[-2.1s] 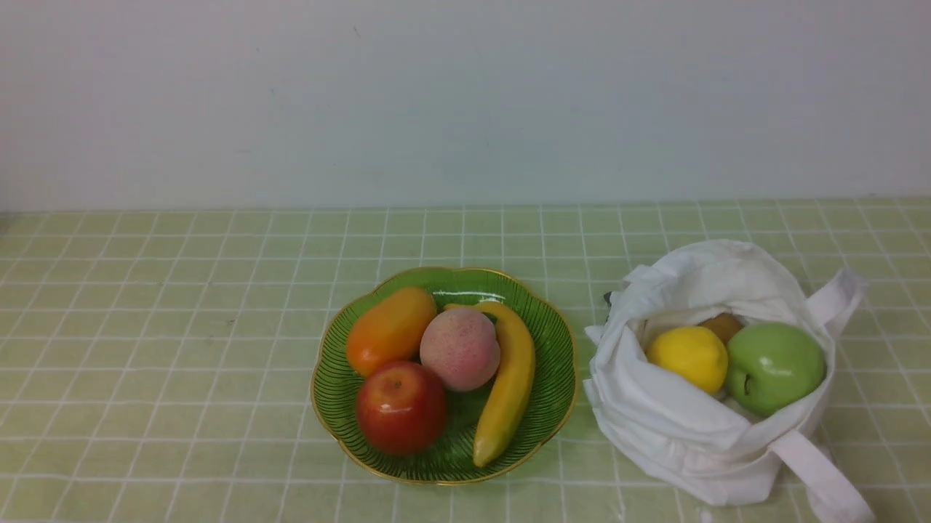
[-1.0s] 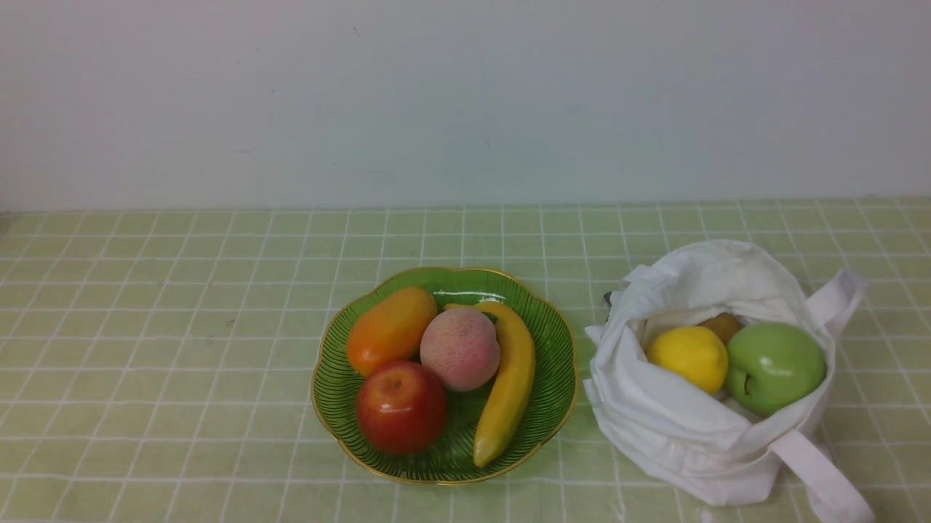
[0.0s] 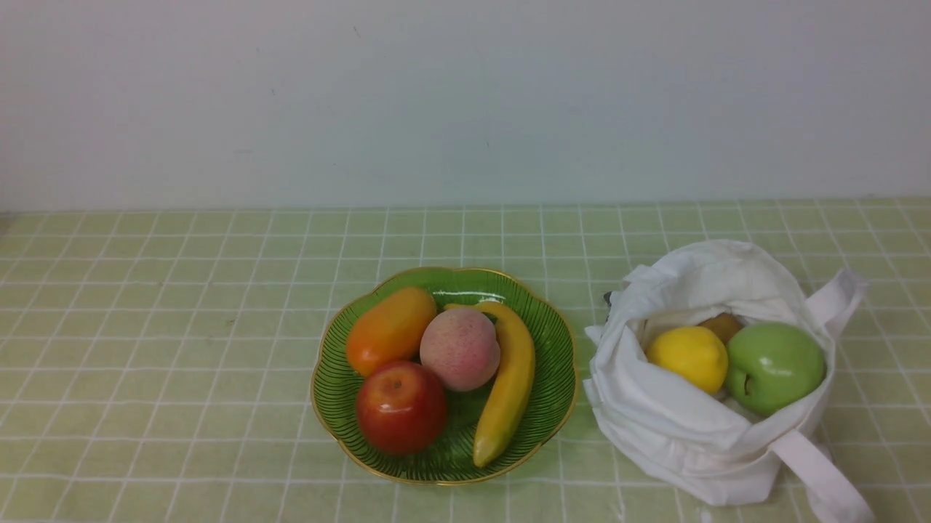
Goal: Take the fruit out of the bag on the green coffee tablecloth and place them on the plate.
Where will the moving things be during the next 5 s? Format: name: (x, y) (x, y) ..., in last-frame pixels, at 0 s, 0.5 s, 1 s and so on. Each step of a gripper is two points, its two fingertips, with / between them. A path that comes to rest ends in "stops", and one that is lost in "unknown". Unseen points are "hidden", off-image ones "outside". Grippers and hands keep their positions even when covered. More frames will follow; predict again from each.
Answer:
yellow lemon: (687, 362) (687, 362) (687, 362) (687, 362) (687, 362) (687, 362) (691, 365) (700, 353) (724, 316) (638, 309) (480, 366)
robot's right gripper: outside outside outside (771, 409)/(772, 409) (711, 314)/(717, 312) (679, 323)/(728, 303) (661, 359)/(720, 334) (668, 360)/(718, 339) (709, 308)/(764, 283) (617, 263)/(672, 248) (456, 380)/(500, 355)

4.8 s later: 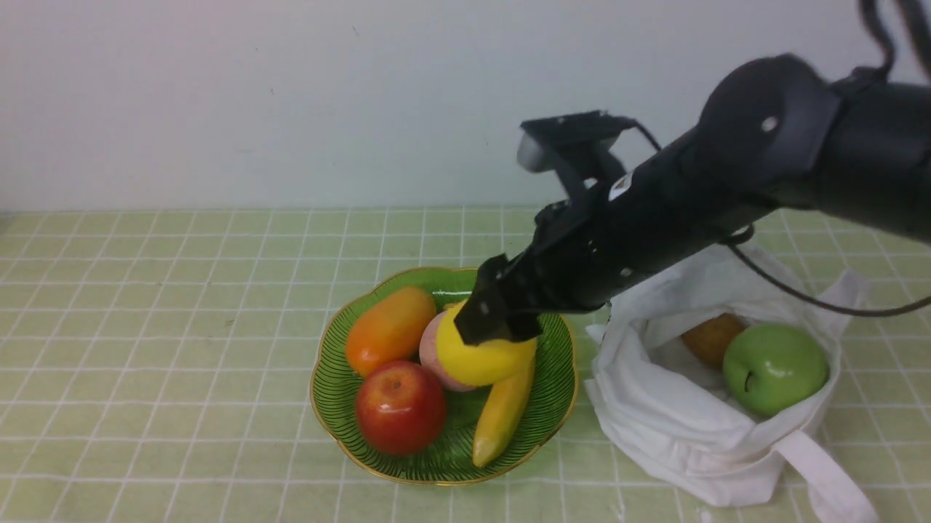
yellow lemon: (486, 343) (471, 400) stops
red apple: (402, 408) (387, 401) stops
robot's right gripper: (471, 324)/(519, 301) (450, 389)/(501, 356) (454, 349)/(509, 306) (529, 201)/(568, 177) (743, 186)/(744, 185) (929, 342)/(929, 342) (837, 330)/(837, 330) (837, 329)/(837, 329) (857, 360)/(857, 360) outside outside

